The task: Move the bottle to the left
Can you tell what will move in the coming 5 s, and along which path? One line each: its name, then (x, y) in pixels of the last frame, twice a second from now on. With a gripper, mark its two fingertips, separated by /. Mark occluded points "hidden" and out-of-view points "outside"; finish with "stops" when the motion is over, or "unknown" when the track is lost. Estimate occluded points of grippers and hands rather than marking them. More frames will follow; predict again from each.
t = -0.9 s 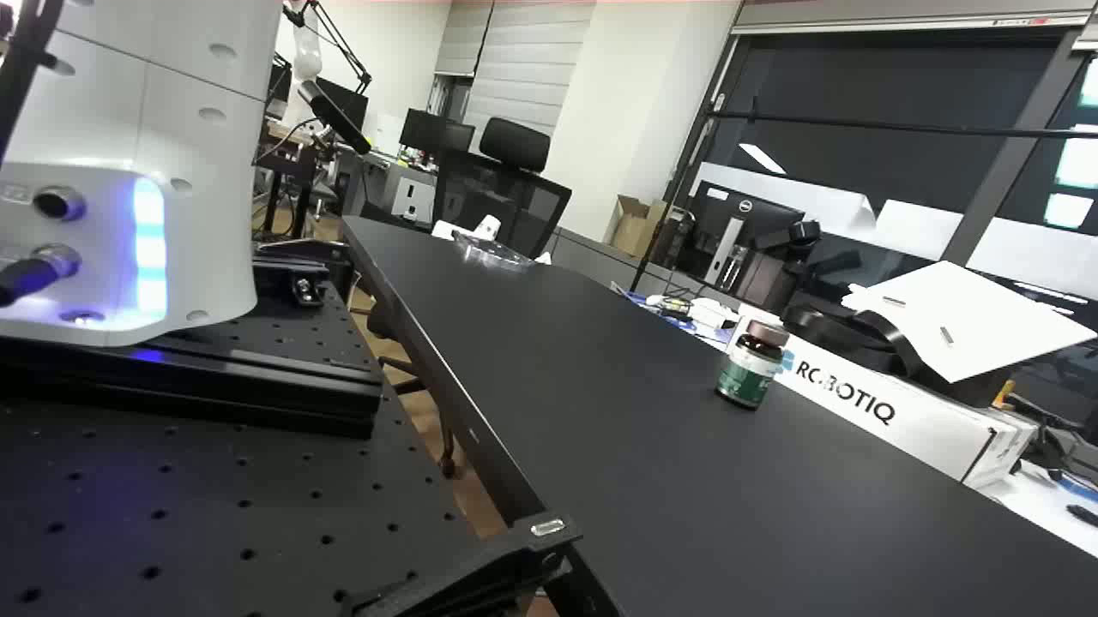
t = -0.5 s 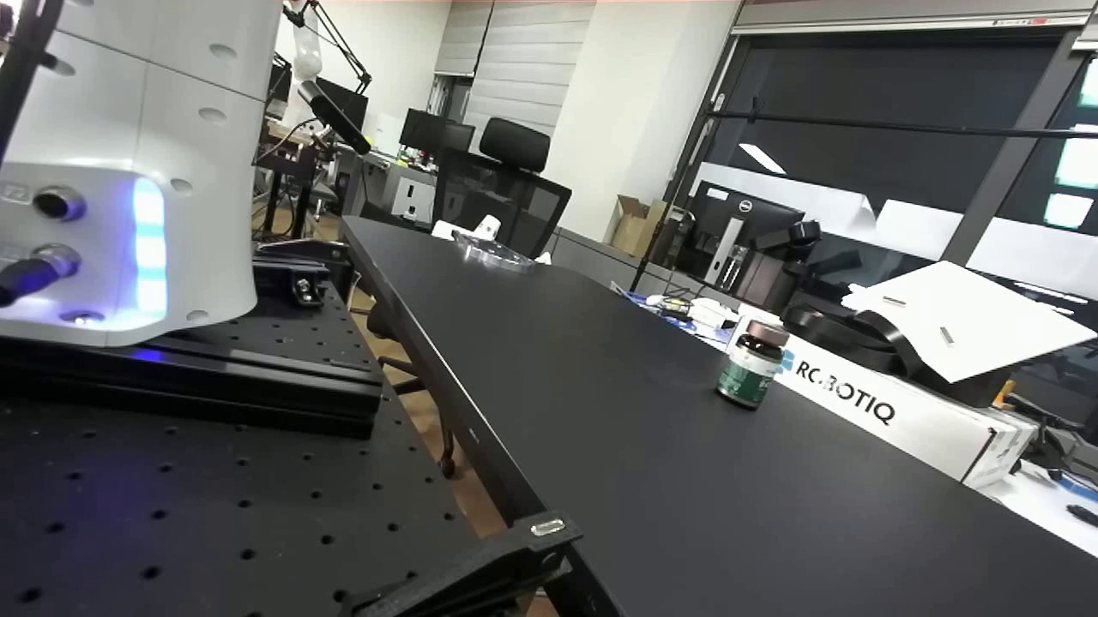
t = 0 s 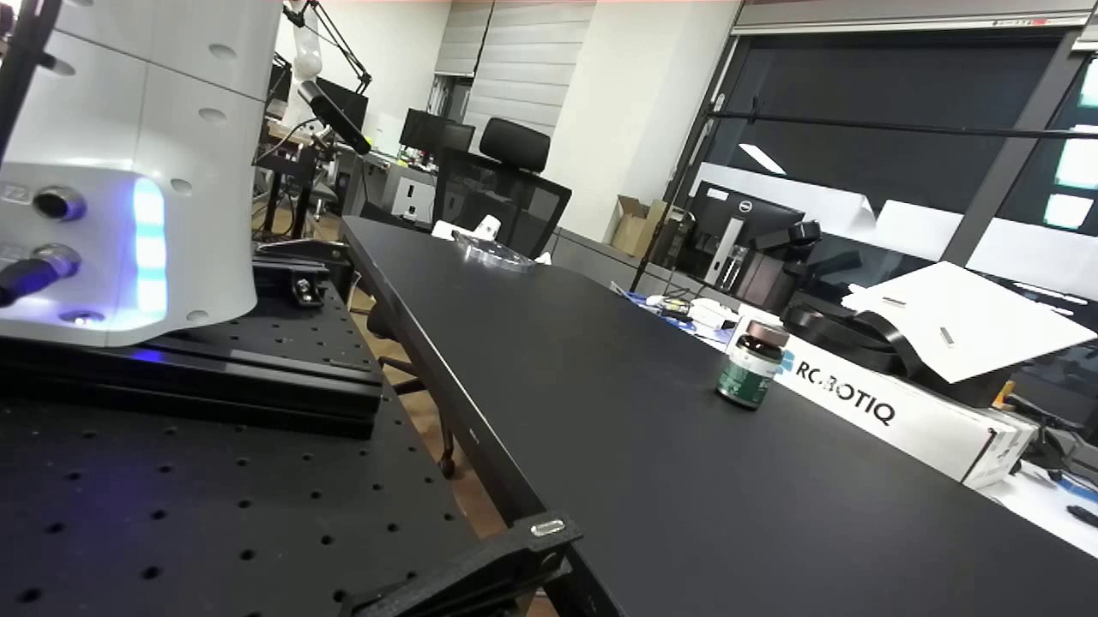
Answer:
green-labeled bottle with brown cap: (753, 365) (753, 365) (753, 365) (753, 365) (753, 365) (754, 363) (754, 361) (752, 347) (735, 285) (678, 235) (613, 218)
black two-finger gripper: outside (762, 137)/(865, 151) (755, 181)/(852, 195) (748, 227)/(838, 243) (741, 274)/(823, 291) (741, 293)/(810, 309) (741, 311)/(797, 327) (738, 313)/(783, 329) (723, 250)/(768, 266) (667, 203)/(711, 219) (601, 191)/(641, 204)

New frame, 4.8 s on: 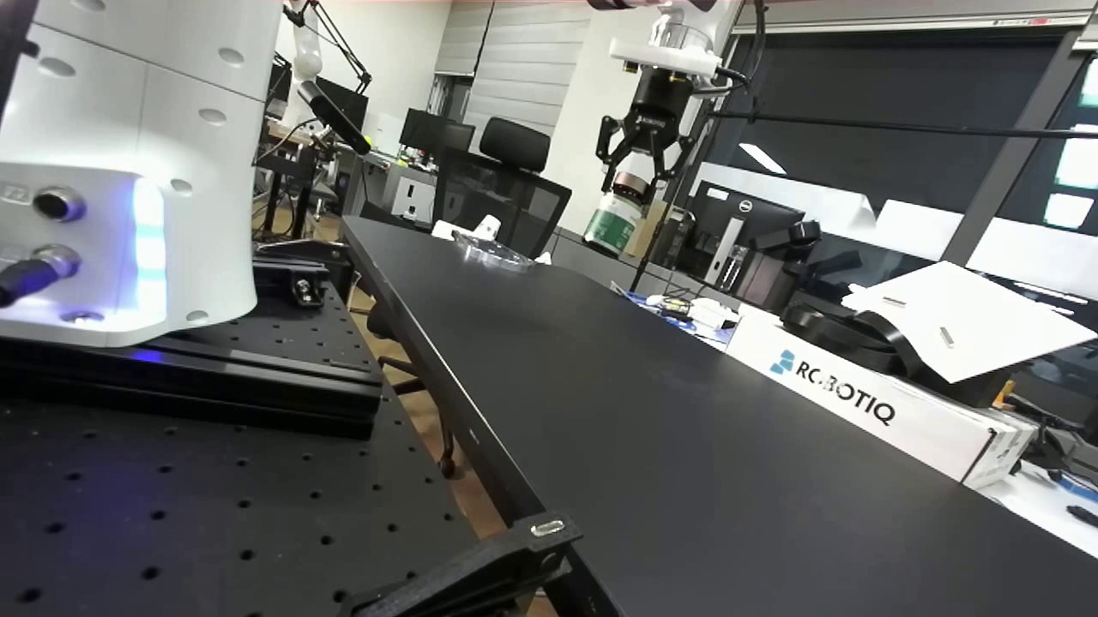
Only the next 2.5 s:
green-labeled bottle with brown cap: (618, 214) (605, 224) (593, 234) (580, 247) (569, 266) (564, 274)
black two-finger gripper: (606, 187)/(647, 201) (593, 198)/(633, 210) (581, 209)/(619, 219) (569, 223)/(604, 232) (557, 240)/(594, 250) (551, 247)/(594, 259)

